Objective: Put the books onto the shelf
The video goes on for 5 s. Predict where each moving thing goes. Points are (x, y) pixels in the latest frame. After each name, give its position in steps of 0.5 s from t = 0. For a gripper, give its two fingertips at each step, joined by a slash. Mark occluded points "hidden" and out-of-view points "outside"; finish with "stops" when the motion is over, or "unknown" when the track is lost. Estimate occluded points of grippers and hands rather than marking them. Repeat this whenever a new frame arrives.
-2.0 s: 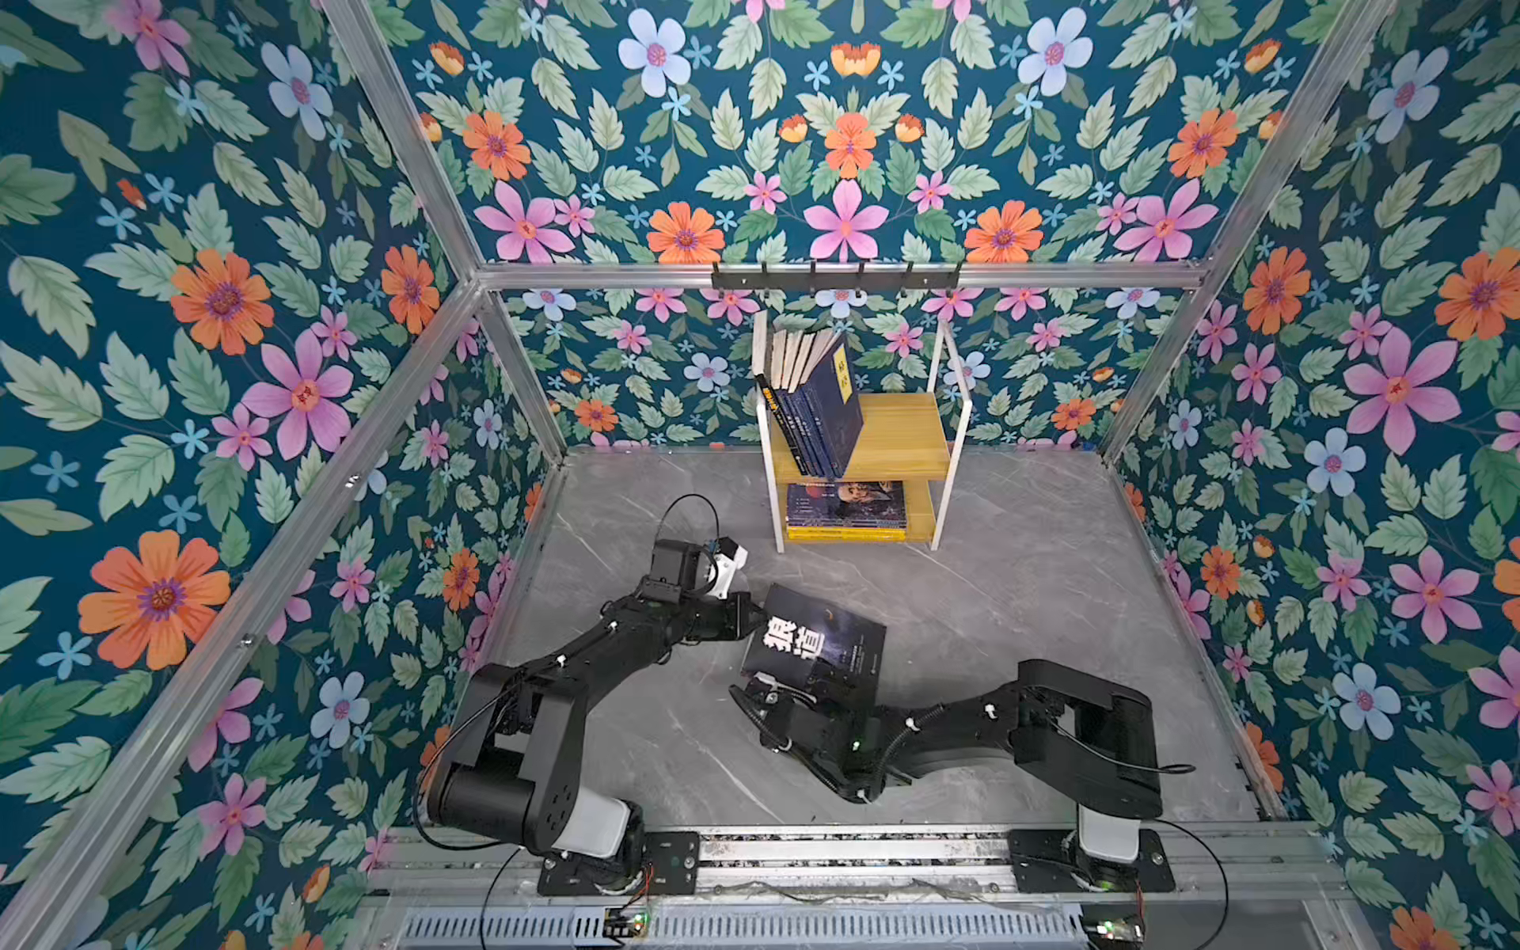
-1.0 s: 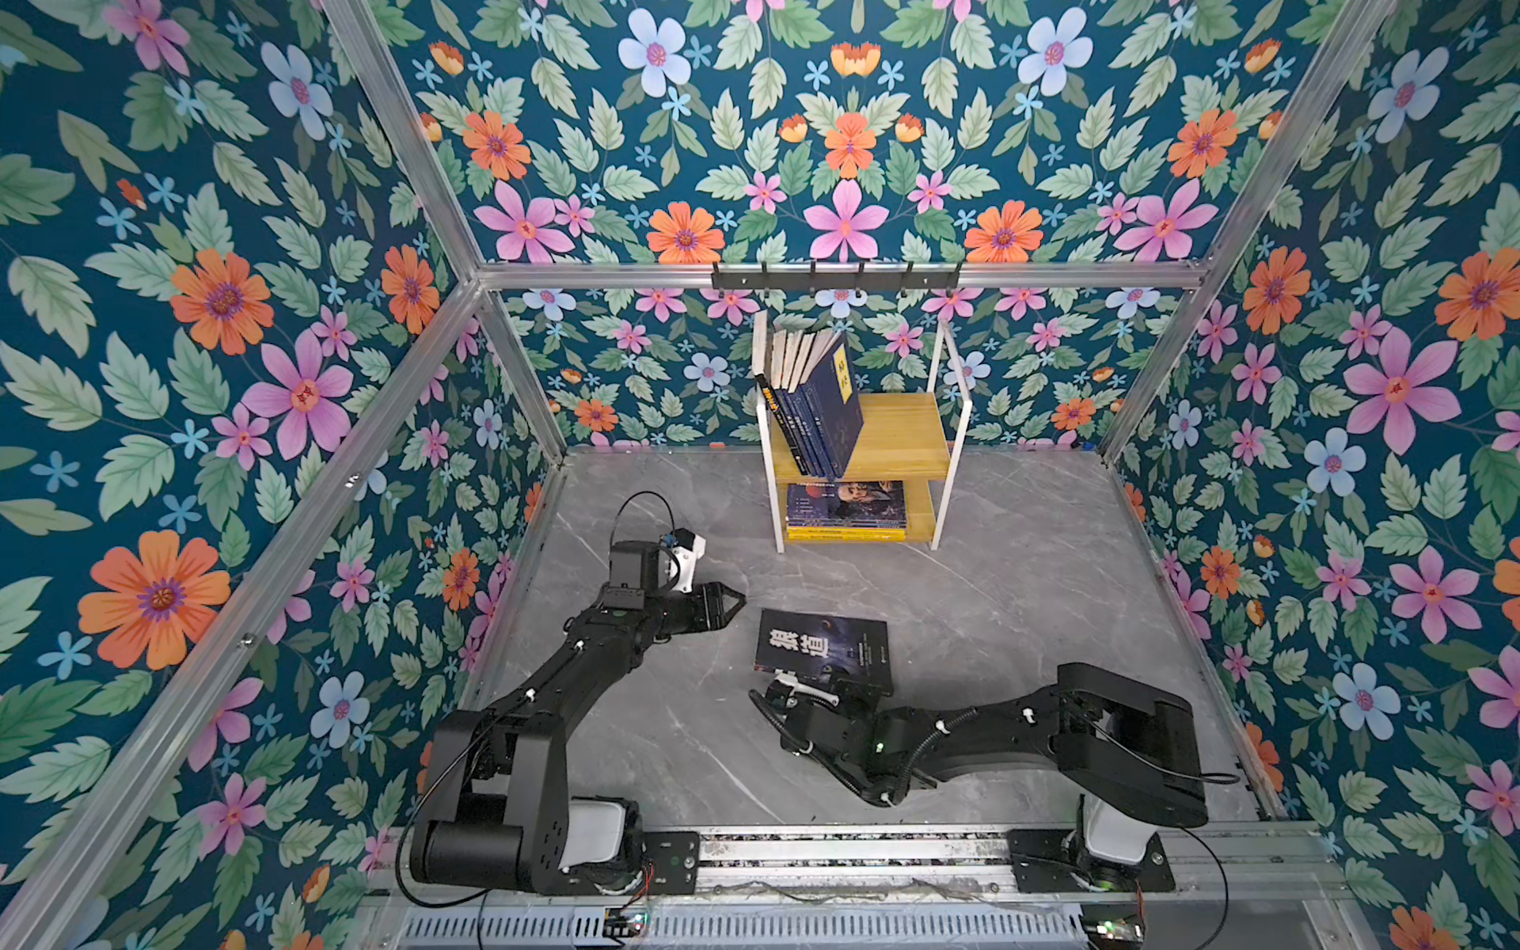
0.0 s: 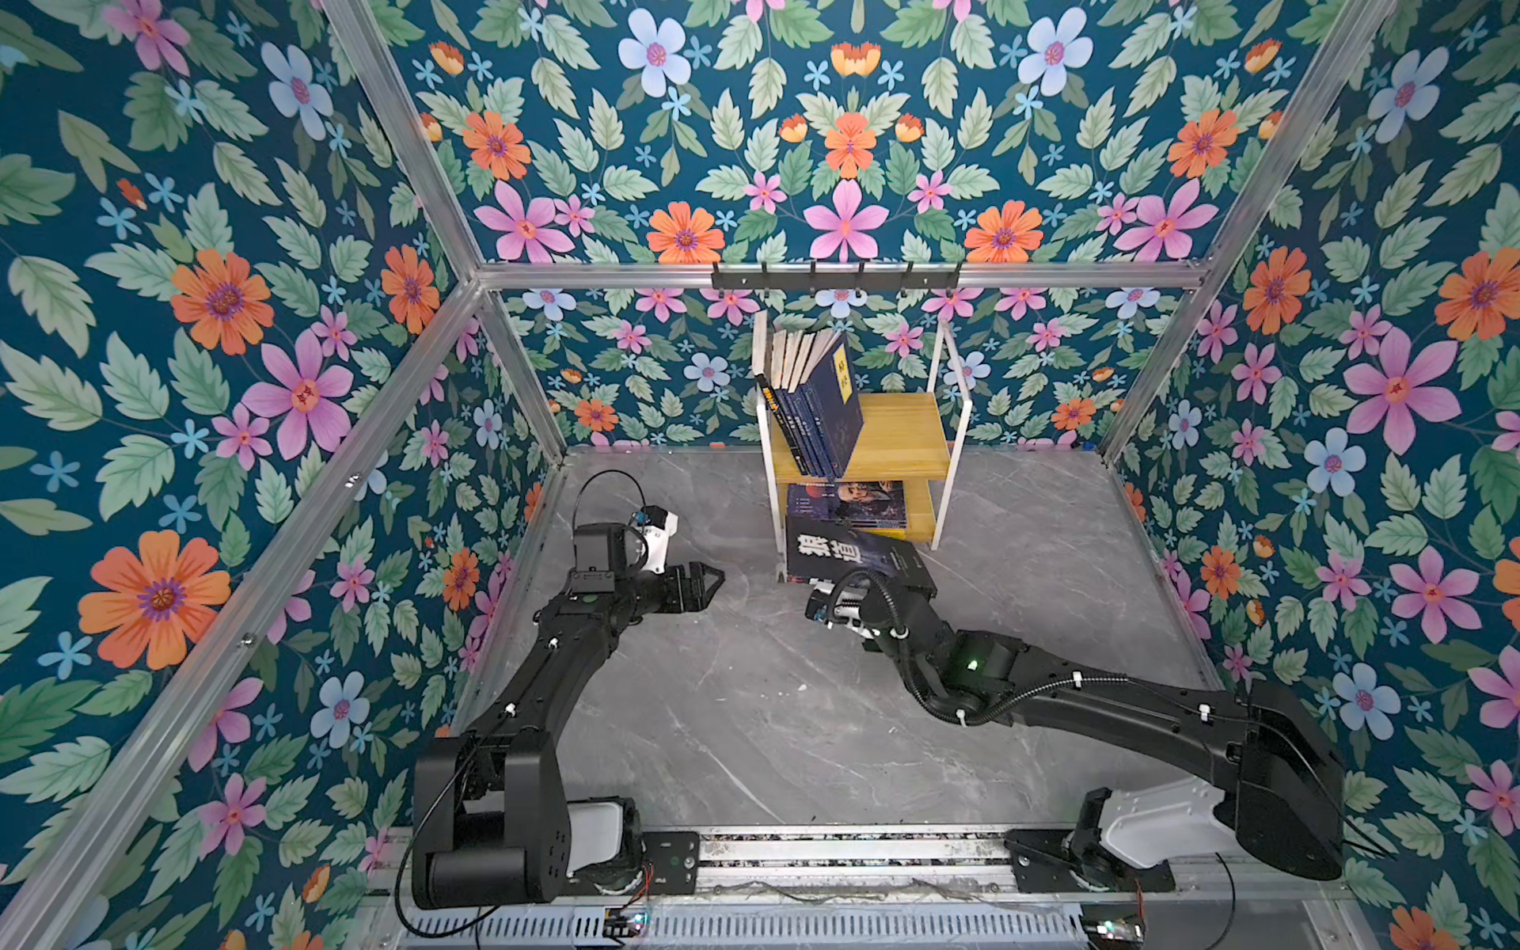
black book with white characters: (857, 558) (857, 522) (852, 516) (849, 510) stops
robot's right gripper: (874, 582)/(876, 576) (880, 552)/(882, 546) (872, 553)/(874, 547) (879, 533)/(880, 527) (875, 501)/(877, 495) (875, 541)/(877, 535) (875, 528)/(877, 523) (858, 522)/(859, 517) (858, 551)/(865, 516) (854, 552)/(862, 524) (861, 531)/(870, 508)

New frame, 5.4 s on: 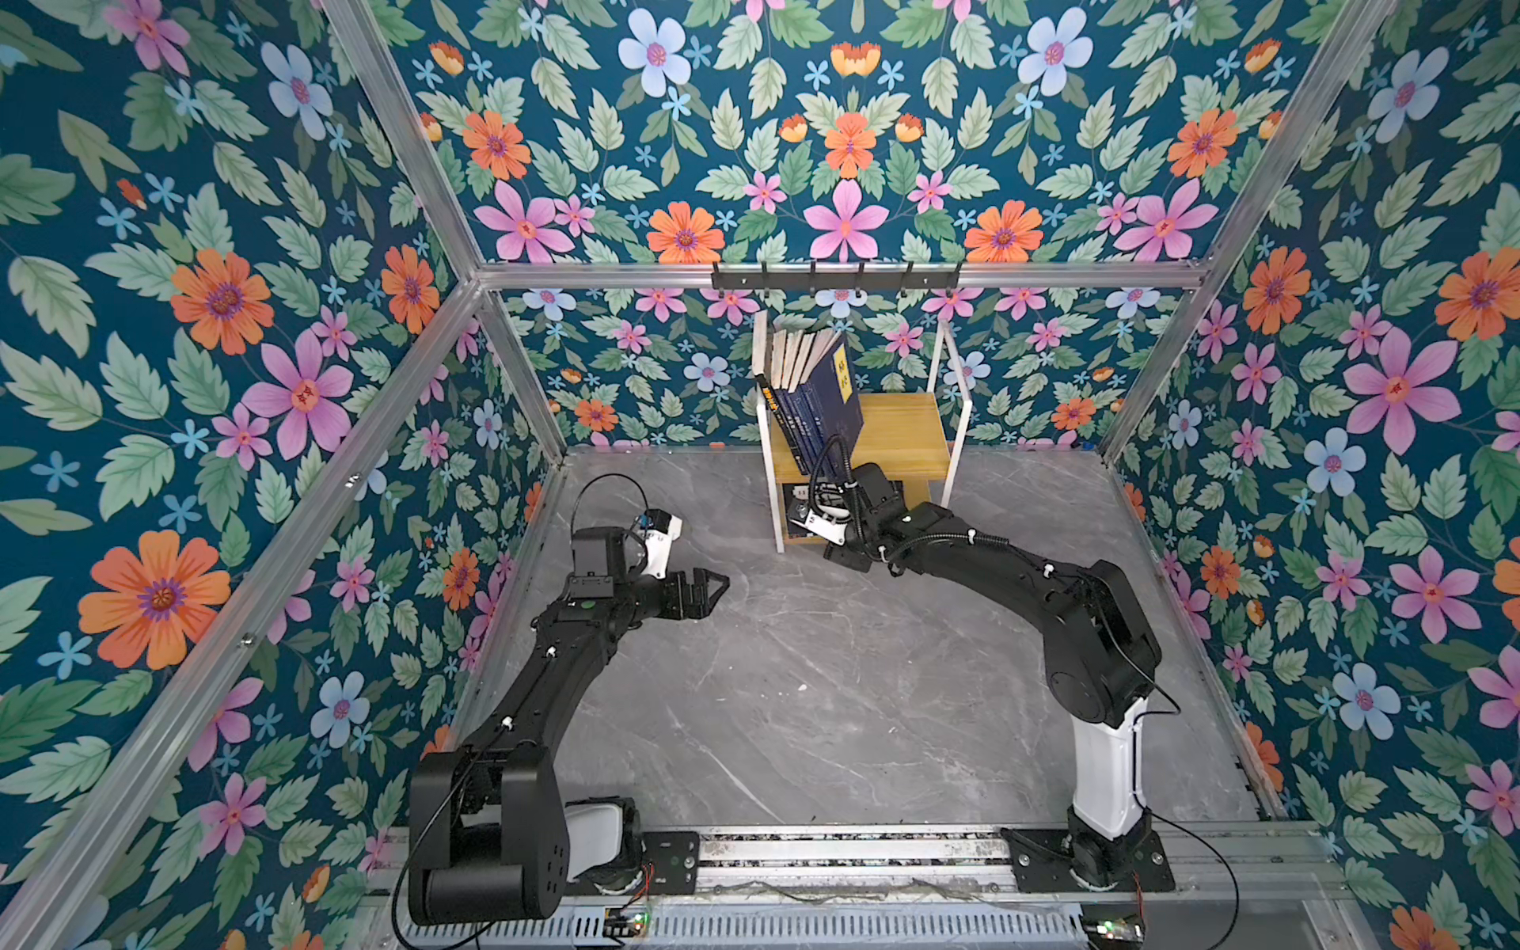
robot's left gripper: (684, 579)/(727, 582) (682, 575)/(725, 578) (682, 574)/(725, 578) (682, 575)/(726, 579) (683, 578)/(726, 581) (683, 577)/(726, 581) (682, 576)/(725, 580) (682, 578)/(726, 581) (678, 578)/(722, 581) (667, 576)/(714, 579) (628, 552)/(683, 558)
robot's right gripper: (833, 548)/(844, 518) (822, 535)/(833, 513) (826, 524)/(837, 507) (841, 521)/(851, 505) (863, 524)/(874, 510) (865, 524)/(875, 510) (874, 522)/(880, 513) (901, 554)/(917, 541) (948, 582)/(994, 563) (995, 602)/(1057, 600) (1038, 593)/(1099, 604)

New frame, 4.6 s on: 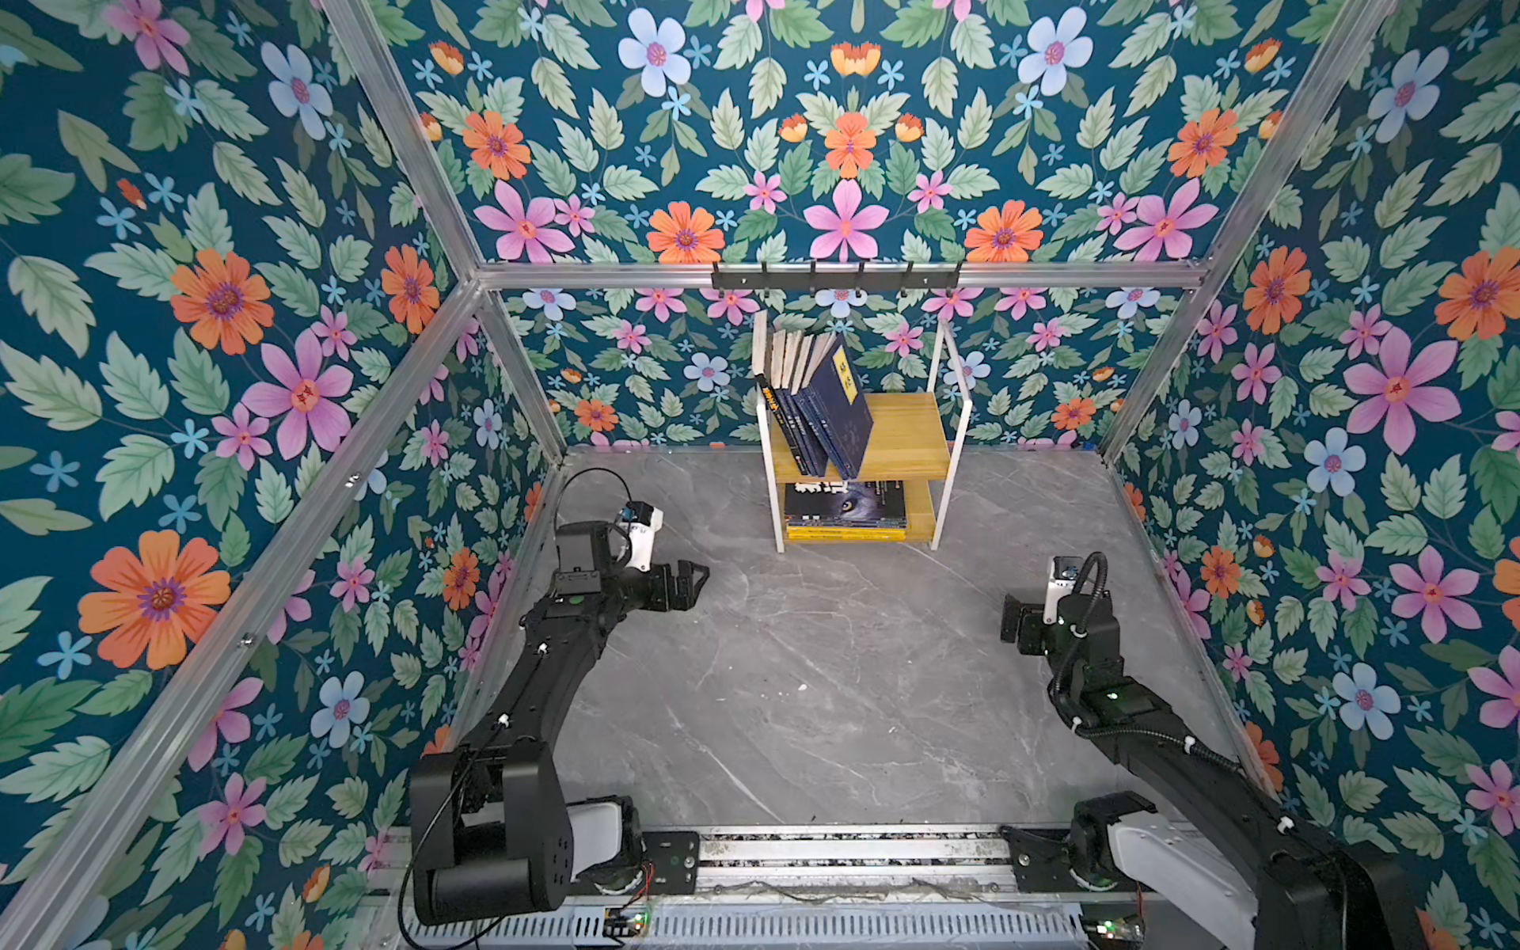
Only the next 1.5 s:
robot's left gripper: (657, 568)/(706, 571) (622, 561)/(678, 567) (621, 593)/(677, 599) (615, 591)/(672, 592)

